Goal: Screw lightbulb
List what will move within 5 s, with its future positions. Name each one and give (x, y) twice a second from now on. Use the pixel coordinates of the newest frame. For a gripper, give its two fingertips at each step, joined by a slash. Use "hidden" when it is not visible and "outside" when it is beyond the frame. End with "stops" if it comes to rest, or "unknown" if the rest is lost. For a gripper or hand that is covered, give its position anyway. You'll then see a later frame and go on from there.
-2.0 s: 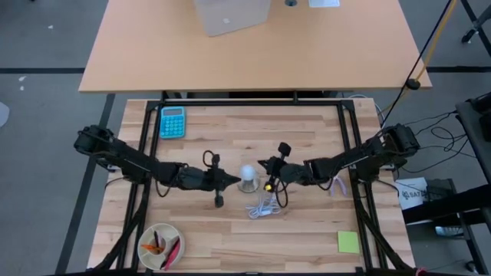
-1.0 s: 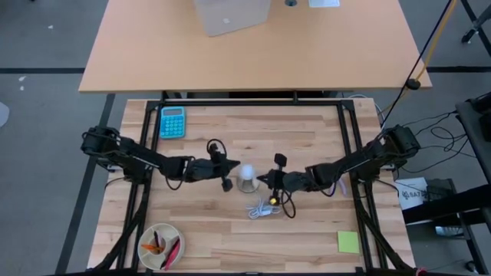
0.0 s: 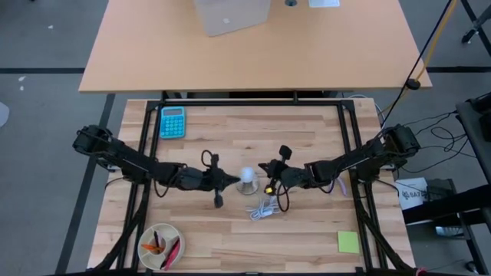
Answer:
bundled white power cord: (264, 209) (264, 209) (263, 209) (258, 211) (259, 211) (258, 210) (253, 215) (251, 215) (249, 215) stops
robot's left gripper: (241, 177)/(241, 177) (243, 178)/(243, 178) (241, 170)/(241, 170) (240, 165)/(240, 165) (238, 178)/(238, 178) (243, 177)/(243, 177) (240, 166)/(240, 166) (237, 161)/(237, 161) (234, 183)/(234, 183) (238, 180)/(238, 180) (238, 173)/(238, 173)
robot's right gripper: (259, 165)/(259, 165) (253, 164)/(253, 164) (254, 170)/(254, 170) (258, 176)/(258, 176) (253, 163)/(253, 163) (250, 166)/(250, 166) (251, 178)/(251, 178) (254, 178)/(254, 178) (248, 168)/(248, 168) (246, 170)/(246, 170) (249, 174)/(249, 174)

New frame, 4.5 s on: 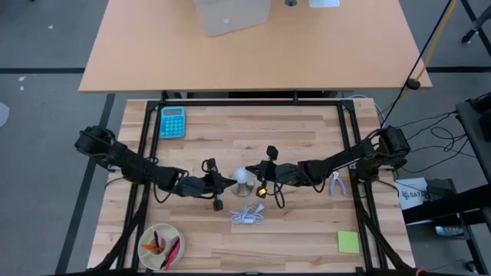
bundled white power cord: (247, 215) (246, 214) (222, 205) (222, 202) (221, 200) (220, 197) (216, 173) (216, 166) stops
robot's left gripper: (238, 179)/(238, 179) (238, 173)/(238, 173) (237, 164)/(237, 164) (233, 177)/(233, 177) (236, 175)/(236, 175) (237, 168)/(237, 168) (238, 163)/(238, 163) (222, 166)/(222, 166) (209, 169)/(209, 169) (211, 169)/(211, 169) (218, 172)/(218, 172)
robot's right gripper: (246, 170)/(246, 170) (249, 175)/(249, 175) (251, 183)/(251, 183) (254, 172)/(254, 172) (250, 170)/(250, 170) (251, 174)/(251, 174) (254, 184)/(254, 184) (254, 189)/(254, 189) (274, 175)/(274, 175) (287, 169)/(287, 169) (286, 169)/(286, 169)

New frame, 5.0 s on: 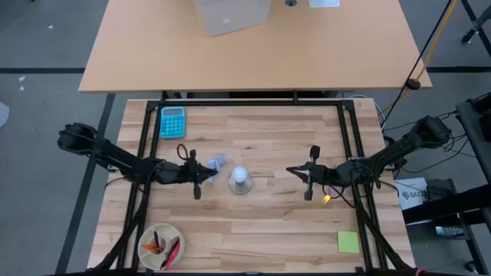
white light bulb: (239, 174) (239, 174) (243, 175) (247, 176) (258, 178) (258, 178) (258, 178) (258, 178) hidden hidden hidden
round lamp socket base: (240, 182) (240, 182) (244, 183) (248, 184) (257, 186) stops
bundled white power cord: (217, 166) (219, 164) (223, 164) (227, 164) (237, 166) stops
robot's left gripper: (218, 172)/(218, 172) (231, 171)/(233, 180) (236, 176)/(237, 180) (242, 176)/(242, 177) (254, 178)/(254, 180) stops
robot's right gripper: (286, 169)/(286, 169) (286, 167)/(286, 167) (286, 167)/(286, 167) (286, 167)/(286, 167) (283, 165)/(283, 165) (274, 180)/(277, 167) (260, 184)/(264, 169) (253, 184)/(256, 169) (255, 183)/(256, 169) (261, 186)/(257, 172) (254, 187)/(251, 171)

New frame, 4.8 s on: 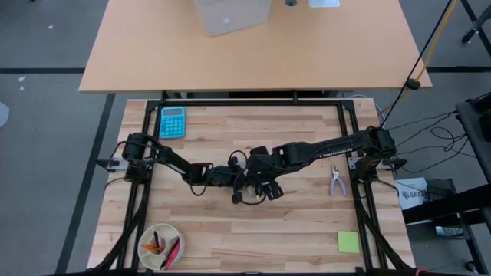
robot's right gripper: (259, 187)/(254, 173) (251, 187)/(253, 171) (252, 183)/(259, 170) (253, 187)/(258, 174) (257, 188)/(254, 174) (252, 187)/(249, 171) (248, 190)/(255, 174) (250, 184)/(263, 172) (253, 184)/(261, 174) stops

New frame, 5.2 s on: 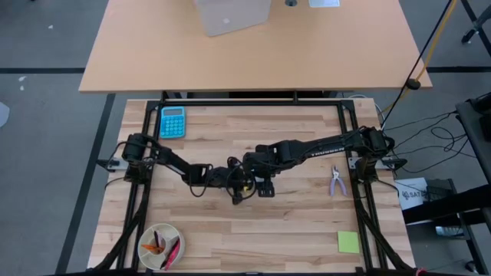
robot's left gripper: (253, 180)/(253, 184) (258, 170)/(261, 183) (263, 172)/(265, 180) (262, 175)/(264, 183) (263, 178)/(265, 186) (263, 180)/(264, 188) (263, 181)/(264, 189) (263, 181)/(264, 189) (263, 184)/(263, 192) stops

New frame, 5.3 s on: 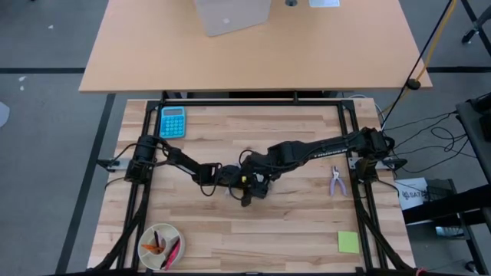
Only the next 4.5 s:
robot's right gripper: (255, 186)/(264, 171) (256, 185)/(263, 173) (259, 186)/(260, 173) (262, 184)/(254, 172) (258, 188)/(259, 169) (253, 188)/(263, 173) (255, 185)/(262, 174) (261, 186)/(260, 172) (261, 185)/(256, 169) (258, 193)/(261, 175)

